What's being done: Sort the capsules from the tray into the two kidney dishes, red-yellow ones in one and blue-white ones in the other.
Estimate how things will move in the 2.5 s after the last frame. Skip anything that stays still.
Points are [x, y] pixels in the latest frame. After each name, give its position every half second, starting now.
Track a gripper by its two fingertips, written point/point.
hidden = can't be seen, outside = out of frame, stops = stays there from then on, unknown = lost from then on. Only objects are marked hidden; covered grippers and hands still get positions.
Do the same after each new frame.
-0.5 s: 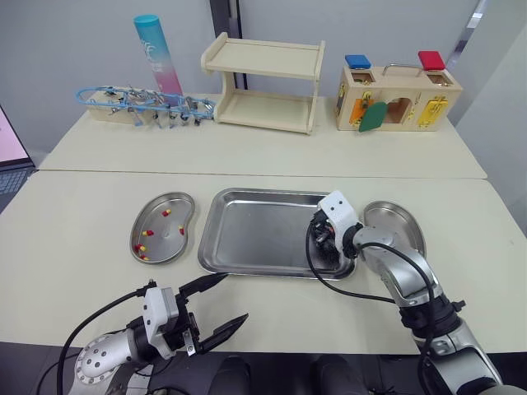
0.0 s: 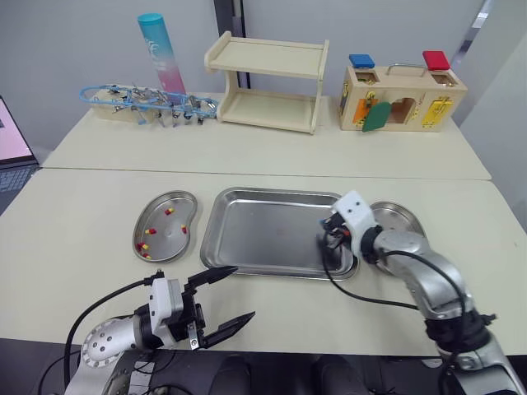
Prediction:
blue-white capsule: hidden [392, 249] [379, 240] [374, 237] stops
left gripper: [238, 267]/[255, 312] [268, 256]/[279, 306] [266, 255]/[279, 303] [265, 251]/[278, 297] [174, 246]/[197, 280] [61, 240]/[96, 261]
right gripper: [329, 248]/[326, 253] [396, 245]/[394, 252] [400, 239]/[386, 244] [411, 226]/[390, 240] [433, 223]/[417, 248] [457, 223]/[450, 259]

